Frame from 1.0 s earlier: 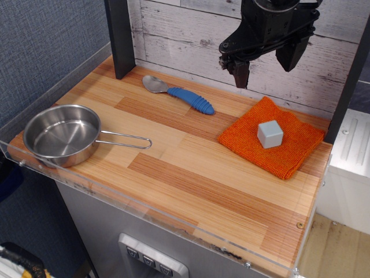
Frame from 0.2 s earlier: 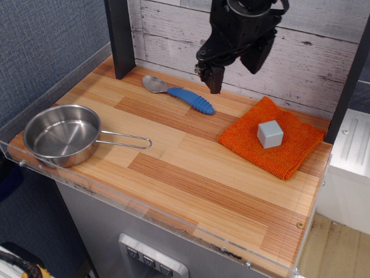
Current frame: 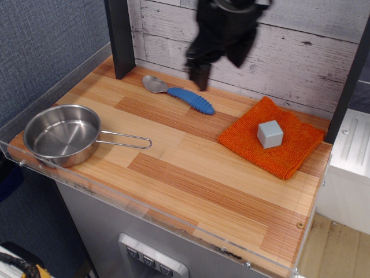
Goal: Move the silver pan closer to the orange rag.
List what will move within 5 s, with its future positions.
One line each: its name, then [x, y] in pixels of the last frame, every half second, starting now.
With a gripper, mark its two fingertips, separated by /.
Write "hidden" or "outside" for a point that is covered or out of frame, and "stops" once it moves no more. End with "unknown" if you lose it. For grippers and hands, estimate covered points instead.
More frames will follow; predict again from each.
silver pan with wire handle: [66, 136] [66, 136] [66, 136] [66, 136] [66, 136] [66, 136] [68, 137] [76, 136] [96, 129] [132, 118] [166, 118]
black robot gripper: [202, 90]/[238, 67] [151, 106]/[182, 81] [118, 113]/[150, 88] [94, 111]/[124, 87] [80, 126]/[109, 103] [87, 139]/[112, 120] [98, 132]/[105, 126] [103, 131]/[109, 125] [121, 122]/[127, 116] [159, 112]/[166, 106] [197, 112]/[203, 107]

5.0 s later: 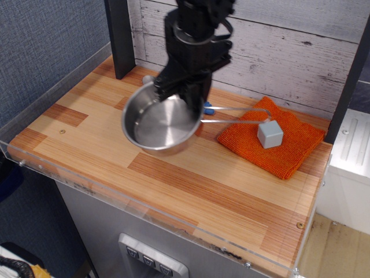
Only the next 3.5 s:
silver pan with wire handle: [166, 118] [199, 143] [224, 167] [229, 189] [219, 194] stops
black robot gripper: [197, 112]/[203, 107] [230, 140]/[237, 134] [256, 167]/[262, 160] [258, 186]/[268, 179] [243, 188]/[262, 180] [235, 189]/[272, 174] [228, 168]/[269, 150] [216, 127]/[259, 104]

